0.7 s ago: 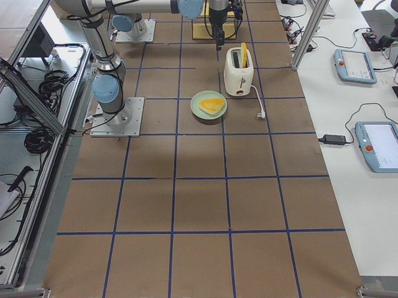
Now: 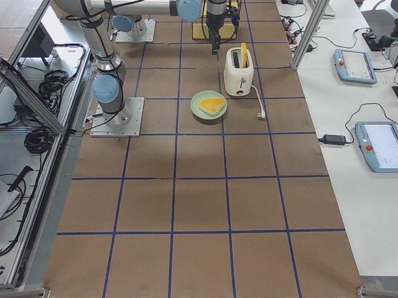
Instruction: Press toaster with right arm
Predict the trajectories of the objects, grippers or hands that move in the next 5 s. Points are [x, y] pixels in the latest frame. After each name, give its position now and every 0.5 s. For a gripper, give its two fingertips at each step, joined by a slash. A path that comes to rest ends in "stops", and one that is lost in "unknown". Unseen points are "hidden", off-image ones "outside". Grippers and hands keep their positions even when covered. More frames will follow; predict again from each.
black two-finger gripper: [214, 47]/[215, 55] [212, 48]/[213, 56] [213, 52]/[218, 59] [220, 62]/[235, 68] [230, 69]/[240, 73] [239, 77]/[244, 79] [244, 82]/[246, 83] [242, 84]/[244, 85] [241, 87]/[243, 88] stops

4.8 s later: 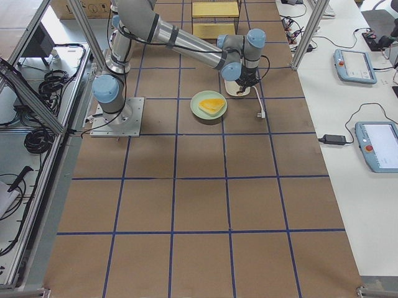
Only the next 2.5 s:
black two-finger gripper: [241, 92]/[243, 92] [244, 86]/[247, 87] [246, 80]/[251, 81] [238, 71]/[242, 74] [226, 61]/[228, 66] [214, 50]/[215, 57]

